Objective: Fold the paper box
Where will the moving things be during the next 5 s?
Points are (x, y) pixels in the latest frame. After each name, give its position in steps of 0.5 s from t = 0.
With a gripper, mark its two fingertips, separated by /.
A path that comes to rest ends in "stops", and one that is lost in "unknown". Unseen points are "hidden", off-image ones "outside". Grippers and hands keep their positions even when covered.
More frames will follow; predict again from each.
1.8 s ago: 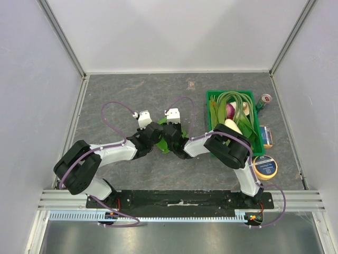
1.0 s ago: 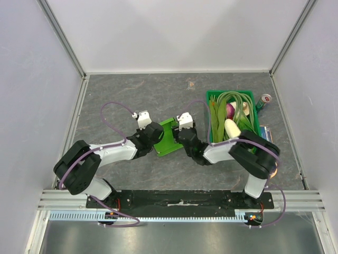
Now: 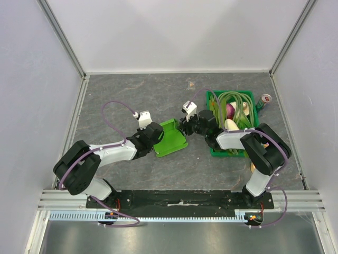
green paper box: (170, 138) (171, 135) (171, 133) (172, 131) (172, 131) (172, 132) (172, 133) (174, 138) (174, 142) (165, 145) (165, 142)
robot's right gripper: (176, 127)/(181, 122) (175, 121)/(176, 120) (173, 118)/(175, 117) (171, 117)/(176, 113) (172, 118)/(178, 113) (172, 119)/(179, 114) (171, 117)/(171, 117) (178, 121)/(178, 121) (178, 124)/(178, 124) (176, 131)/(176, 131) (171, 135)/(176, 133)

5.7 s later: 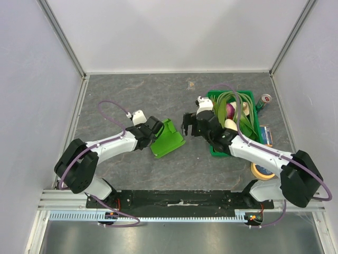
green paper box: (166, 139) (168, 136) (171, 128) (177, 133) (179, 137) (180, 139) (177, 143) (175, 147) (174, 149) (175, 148) (175, 146)
robot's left gripper: (150, 138)/(150, 138) (155, 142)/(155, 142) (154, 155)/(162, 148) (149, 124)/(161, 125) (159, 128)/(165, 129) (164, 130)/(166, 131) (160, 142)/(161, 142) (157, 140)/(163, 140) (157, 146)/(162, 146) (161, 147)/(163, 147) (163, 148)/(164, 148)
robot's right gripper: (182, 126)/(198, 124) (172, 146)/(178, 147) (180, 135)/(180, 135) (189, 134)/(189, 134) (190, 138)/(190, 138) (190, 139)/(190, 139) (184, 134)/(190, 129) (194, 134)/(207, 129) (187, 163)/(196, 162) (183, 158)/(190, 159) (184, 159)/(187, 159)

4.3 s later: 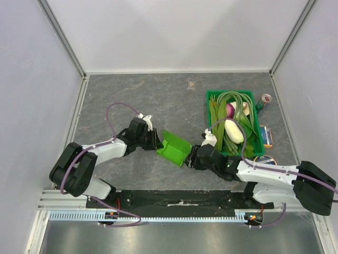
robot's right gripper: (184, 161)/(192, 161) (182, 158)/(187, 159) (185, 157)/(185, 157) (185, 157)/(186, 157) (185, 157)/(186, 157) (185, 157)/(186, 158) (186, 158)/(186, 158) (185, 157)/(185, 158) (184, 157)/(184, 157) stops

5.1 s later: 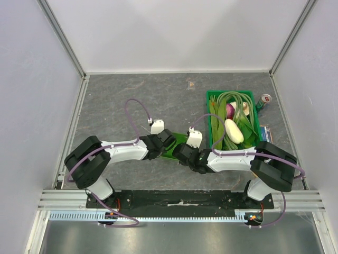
green paper box: (174, 146) (175, 146) (173, 147) (171, 148) (170, 149) (169, 149) (170, 148) (170, 148) (170, 148) (167, 149) (167, 149)
robot's left gripper: (158, 148)/(159, 148) (159, 148)/(159, 148) (159, 148)/(159, 148) (156, 152)/(164, 152) (151, 154)/(156, 154) (156, 154)/(157, 154) (156, 152)/(156, 152) (155, 153)/(155, 153) (150, 153)/(156, 153) (152, 150)/(164, 149) (144, 148)/(155, 147)
robot's right gripper: (182, 157)/(182, 157) (184, 156)/(184, 156) (184, 156)/(184, 156) (183, 158)/(183, 158) (183, 159)/(183, 159) (182, 159)/(182, 159) (182, 158)/(182, 158) (181, 157)/(181, 157) (181, 157)/(181, 157) (176, 155)/(185, 154) (179, 141)/(194, 135)

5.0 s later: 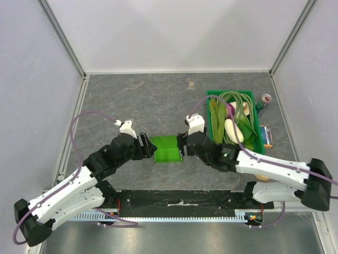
small clear packet: (191, 85) (191, 85) (191, 85) hidden hidden (192, 95) (175, 130) (168, 151) (170, 153) (171, 155) (172, 156)
robot's left gripper: (144, 149)/(156, 147) (144, 146)/(155, 147) (146, 147)/(157, 148) (149, 148)/(159, 149) (149, 148)/(159, 149) (142, 144)/(153, 144) (139, 149)/(149, 147) (140, 152)/(153, 150) (143, 145)/(155, 143) (146, 142)/(156, 142) (148, 139)/(156, 140)
robot's right gripper: (178, 144)/(193, 138) (182, 82)/(197, 81) (190, 87)/(201, 88) (188, 86)/(193, 86) (193, 88)/(193, 88) (194, 96)/(194, 96) (173, 155)/(173, 155) (167, 154)/(173, 148) (185, 140)/(192, 135) (182, 143)/(186, 138) (181, 140)/(184, 136)

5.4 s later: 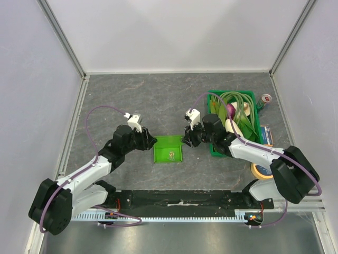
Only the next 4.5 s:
green paper box: (168, 149) (169, 148) (169, 142) (169, 138) (168, 143) (168, 146) (168, 146) (168, 146) (169, 146) (171, 145)
small clear packet: (172, 156) (173, 154) (173, 148) (174, 143) hidden (175, 151) (175, 146) (175, 143) (175, 144) hidden
robot's left gripper: (151, 139)/(156, 140) (153, 142)/(155, 142) (154, 137)/(154, 137) (156, 130)/(156, 130) (158, 135)/(158, 135) (157, 139)/(157, 139) (157, 143)/(157, 143) (155, 147)/(155, 147) (157, 148)/(157, 148) (159, 148)/(159, 148)
robot's right gripper: (181, 140)/(183, 138) (181, 139)/(181, 139) (181, 135)/(181, 135) (182, 129)/(182, 129) (184, 135)/(184, 135) (183, 140)/(183, 140) (184, 147)/(184, 147) (187, 155)/(202, 154) (181, 131)/(195, 132) (179, 139)/(186, 145)

